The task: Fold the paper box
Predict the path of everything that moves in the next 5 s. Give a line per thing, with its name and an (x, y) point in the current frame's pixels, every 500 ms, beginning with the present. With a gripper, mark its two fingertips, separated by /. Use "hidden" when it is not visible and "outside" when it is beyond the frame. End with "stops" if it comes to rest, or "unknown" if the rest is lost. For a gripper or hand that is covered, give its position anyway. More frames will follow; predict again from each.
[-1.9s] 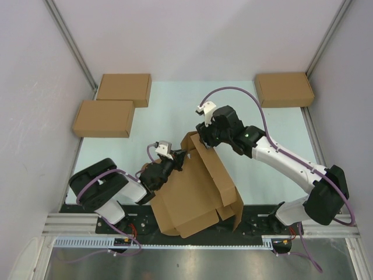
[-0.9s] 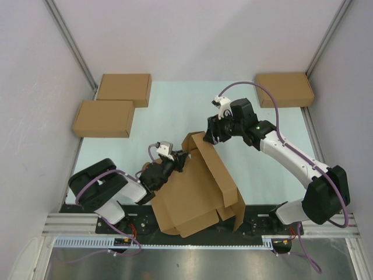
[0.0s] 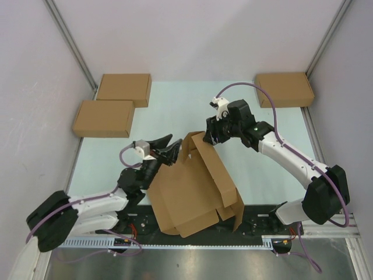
robot's left gripper: (173, 134)/(181, 138) (167, 131)/(175, 132) (179, 134)/(183, 134) (184, 138)/(188, 138) (183, 138)/(191, 140) (182, 143)/(193, 149) (182, 140)/(193, 148) (182, 137)/(193, 145) (187, 136)/(197, 144) (194, 137)/(196, 139) (195, 139)/(195, 139)

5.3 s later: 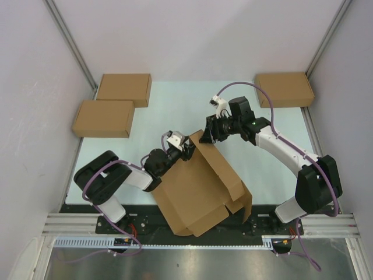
brown cardboard box with flaps: (200, 185) (200, 185) (204, 183) (208, 180) (209, 179) (209, 178) (209, 178) (212, 177) (214, 174) (212, 172) (208, 169)
robot's left gripper: (189, 136)/(197, 141) (194, 143)/(201, 148) (198, 144)/(198, 144) (197, 143)/(197, 143) (191, 142)/(192, 142) (188, 140)/(193, 142) (192, 140)/(197, 142) (196, 139)/(196, 139) (194, 139)/(194, 139) (185, 138)/(185, 138) (178, 140)/(178, 140)
robot's right gripper: (199, 141)/(206, 138) (199, 141)/(206, 138) (200, 139)/(207, 136) (200, 138)/(207, 135) (200, 138)/(207, 135) (200, 139)/(206, 136) (199, 139)/(206, 136) (200, 137)/(206, 135) (200, 137)/(208, 134) (199, 132)/(212, 129) (213, 107)/(232, 105)

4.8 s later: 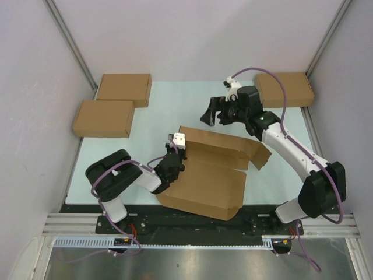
brown cardboard box with flaps: (209, 170) (208, 165) (206, 159) (204, 161) (203, 163) (203, 164) (203, 165) (203, 166) (202, 167) (201, 166) (200, 165)
robot's left gripper: (181, 139)/(181, 139) (175, 139)/(175, 139) (172, 136)/(172, 136) (175, 135)/(175, 135) (178, 135)/(178, 135) (178, 135)/(178, 135) (178, 135)/(178, 135) (179, 135)/(179, 135) (177, 136)/(177, 136) (174, 136)/(174, 136) (169, 137)/(169, 137)
robot's right gripper: (202, 118)/(217, 116) (215, 109)/(238, 106) (237, 119)/(258, 117) (238, 134)/(250, 130) (233, 142)/(249, 135) (235, 142)/(248, 138) (239, 138)/(245, 136) (241, 139)/(241, 139) (235, 139)/(235, 139) (229, 142)/(242, 144) (235, 152)/(247, 154)

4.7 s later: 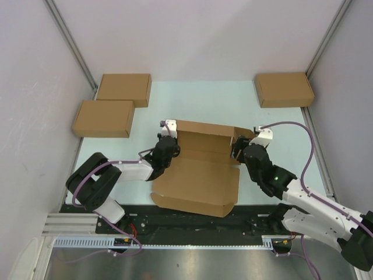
robot's right gripper: (233, 144)/(248, 146) (236, 155)/(246, 158) (237, 153)/(245, 157) (234, 151)/(241, 153) (235, 150)/(236, 151) (226, 150)/(227, 151) (216, 152)/(220, 153) (221, 148)/(232, 149) (259, 131)/(266, 134) (249, 125)/(254, 129) (234, 128)/(239, 130)

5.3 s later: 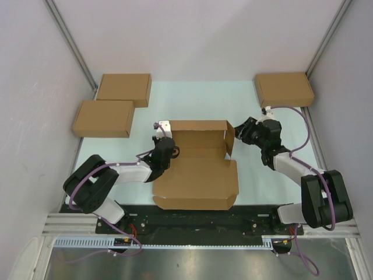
robot's right gripper: (231, 129)/(237, 131) (227, 134)/(234, 135) (226, 144)/(233, 144) (223, 144)/(232, 143) (218, 138)/(228, 136) (222, 131)/(227, 131) (226, 130)/(227, 130) (224, 133)/(228, 133) (226, 134)/(226, 134) (226, 138)/(227, 138) (222, 140)/(233, 139)

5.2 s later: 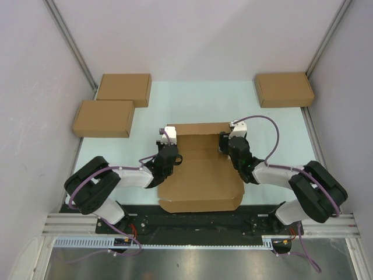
robot's left gripper: (170, 141)/(170, 141) (170, 141)/(170, 141) (171, 141)/(171, 141) (170, 141)/(170, 141) (165, 140)/(175, 141) (159, 135)/(172, 136) (157, 129)/(174, 130) (166, 134)/(173, 132) (168, 131)/(169, 130) (168, 129)/(169, 129) (166, 134)/(171, 132)
robot's right gripper: (220, 138)/(233, 138) (217, 138)/(235, 134) (230, 119)/(245, 123) (222, 126)/(231, 131) (222, 128)/(230, 130) (222, 128)/(230, 129) (222, 128)/(231, 130) (222, 129)/(231, 130) (223, 128)/(231, 130) (222, 127)/(230, 128) (220, 132)/(235, 133)

